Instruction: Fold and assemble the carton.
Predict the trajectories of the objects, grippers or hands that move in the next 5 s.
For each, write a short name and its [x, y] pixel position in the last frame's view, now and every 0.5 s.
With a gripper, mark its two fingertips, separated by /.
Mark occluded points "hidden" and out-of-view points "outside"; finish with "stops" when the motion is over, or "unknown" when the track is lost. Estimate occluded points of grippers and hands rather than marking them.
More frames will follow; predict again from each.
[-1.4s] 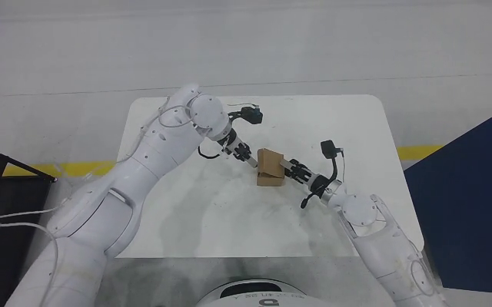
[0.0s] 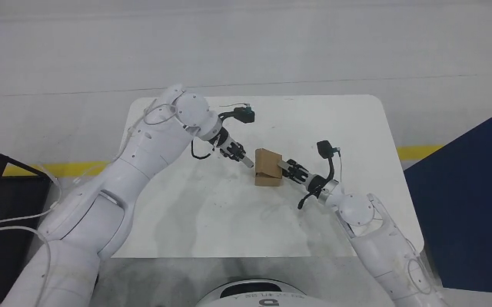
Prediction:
robot's left gripper: [231, 150]/[254, 167] [233, 148]/[257, 166] [231, 147]/[256, 165] [233, 146]/[258, 164] [232, 145]/[256, 162] [229, 146]/[254, 163] [231, 147]/[257, 165] [229, 148]/[255, 166] [227, 147]/[252, 163] [219, 141]/[240, 153] [230, 143]/[252, 162]

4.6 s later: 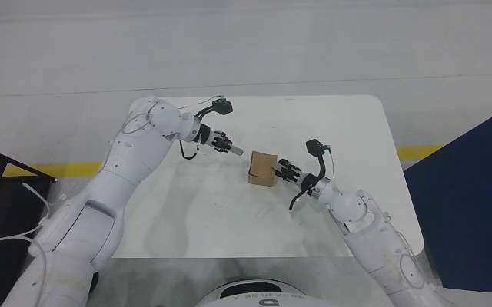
small brown cardboard carton: [262, 169] [262, 169] [264, 168] [266, 167] [268, 165] [268, 165] [268, 165] [268, 164] [268, 159] [273, 160] [278, 163]
robot's left gripper: [222, 140]/[243, 154] [231, 144]/[253, 164] [229, 143]/[252, 166] [232, 141]/[254, 161] [228, 130]/[245, 143] [223, 130]/[234, 142] [224, 130]/[235, 141] [234, 125]/[249, 132] [242, 123]/[259, 129] [247, 127]/[265, 134] [266, 147]/[282, 155]
robot's right gripper: [272, 162]/[276, 164] [272, 163]/[276, 164] [274, 164]/[277, 165] [281, 157]/[285, 158] [285, 142]/[285, 142] [273, 154]/[273, 154] [273, 154]/[273, 154] [270, 181]/[270, 181] [272, 176]/[272, 176] [295, 149]/[296, 149] [353, 133]/[353, 133]

